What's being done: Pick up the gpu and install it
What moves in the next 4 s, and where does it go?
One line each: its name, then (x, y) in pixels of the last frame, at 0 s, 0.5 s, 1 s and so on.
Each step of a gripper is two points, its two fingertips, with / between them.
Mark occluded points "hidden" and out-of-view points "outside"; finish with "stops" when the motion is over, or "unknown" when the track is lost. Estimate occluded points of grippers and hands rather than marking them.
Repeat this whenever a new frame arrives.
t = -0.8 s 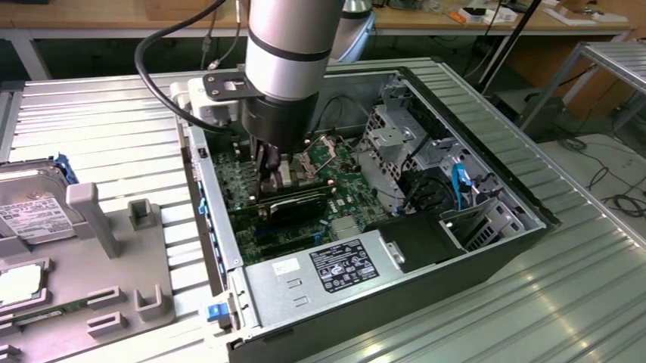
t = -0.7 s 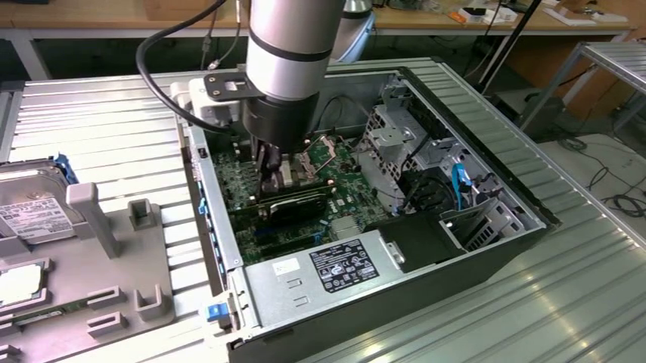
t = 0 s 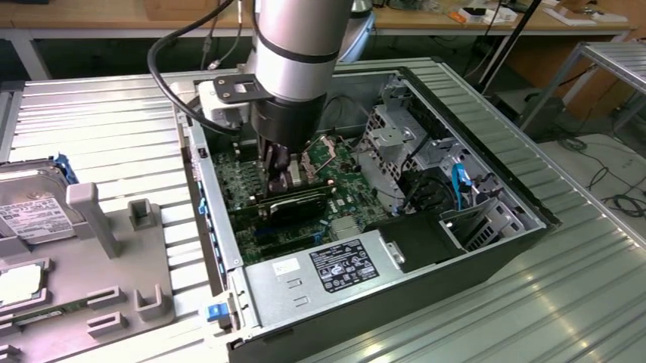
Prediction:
gripper: (270, 192)/(270, 192) (279, 195)/(279, 195) (280, 199)/(280, 199) (280, 202)/(280, 202) (280, 203)/(280, 204) (279, 204)/(279, 205) (278, 205)/(278, 205) (278, 201)/(278, 202) (278, 196)/(278, 197)

